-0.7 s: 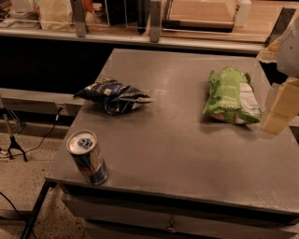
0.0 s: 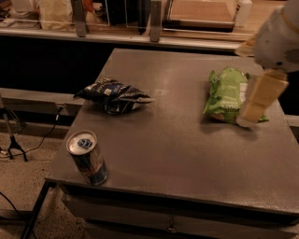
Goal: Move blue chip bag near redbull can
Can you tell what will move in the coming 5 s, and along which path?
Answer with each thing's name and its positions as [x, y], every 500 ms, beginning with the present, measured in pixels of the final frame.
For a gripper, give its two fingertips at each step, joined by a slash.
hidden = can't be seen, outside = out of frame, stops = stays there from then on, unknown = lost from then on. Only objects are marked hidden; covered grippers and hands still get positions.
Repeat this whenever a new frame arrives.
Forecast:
blue chip bag: [114, 96] [114, 96] [114, 96] [114, 96] [111, 94] [112, 90] [121, 85] [129, 80] [132, 83] [134, 91] [139, 103]
robot gripper with yellow fingers: [235, 52]/[242, 125] [195, 49]/[206, 115] [154, 47]/[170, 106] [123, 48]/[141, 103] [118, 69]/[131, 105] [120, 86]/[128, 102] [131, 82]/[139, 95] [142, 78]/[149, 89] [146, 78]/[155, 89] [148, 83]/[158, 95] [152, 93]/[164, 104]

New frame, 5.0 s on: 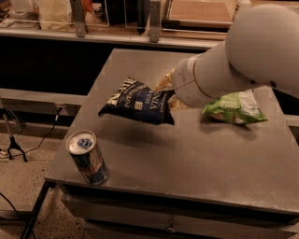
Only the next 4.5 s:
blue chip bag: [139, 103] [134, 106] [129, 109] [125, 114] [122, 119] [122, 119] [124, 122] [126, 127] [129, 132] [129, 132]
robot gripper with yellow fingers: [152, 93]/[164, 104] [147, 95]/[161, 107] [142, 96]/[157, 110] [135, 100]/[150, 113] [129, 103]/[144, 115] [129, 103]/[144, 115] [125, 95]/[149, 123] [119, 83]/[155, 134] [113, 70]/[161, 145] [126, 65]/[178, 141]

